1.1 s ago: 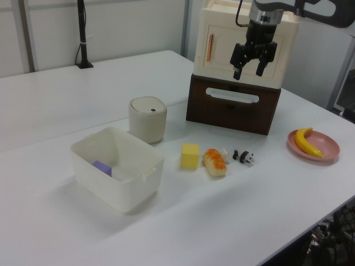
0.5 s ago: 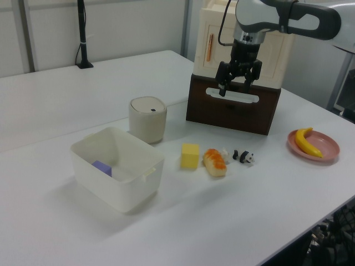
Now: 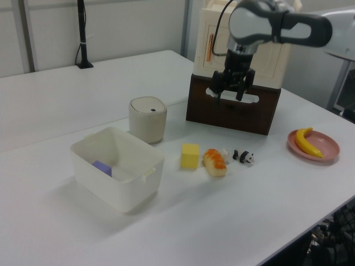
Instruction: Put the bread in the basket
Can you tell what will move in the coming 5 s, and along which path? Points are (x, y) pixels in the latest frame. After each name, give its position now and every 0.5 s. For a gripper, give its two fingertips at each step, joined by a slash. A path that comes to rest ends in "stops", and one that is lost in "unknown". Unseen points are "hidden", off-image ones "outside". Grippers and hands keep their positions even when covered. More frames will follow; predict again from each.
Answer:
orange-topped bread loaf: (215, 162) (215, 162) (215, 163) (214, 163) (214, 162) (214, 162) (214, 162) (213, 159) (205, 138) (179, 111) (136, 136)
gripper: (238, 100)/(217, 104) (237, 130)/(216, 135) (238, 149)/(219, 155) (233, 160)/(214, 166) (232, 149)/(213, 155) (230, 152)/(210, 159) (224, 157)/(205, 164) (220, 162)/(210, 166) (213, 137)/(210, 138) (185, 109)/(181, 110) (137, 139)/(133, 141)

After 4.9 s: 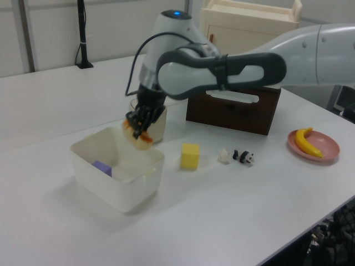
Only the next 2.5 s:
orange-topped bread loaf: (137, 135) (133, 145) (139, 172) stops
gripper: (142, 135)/(137, 137) (140, 139)/(129, 145) (147, 126)/(125, 136) (218, 92)/(194, 99) (249, 81)/(226, 86) (250, 86)/(227, 90)

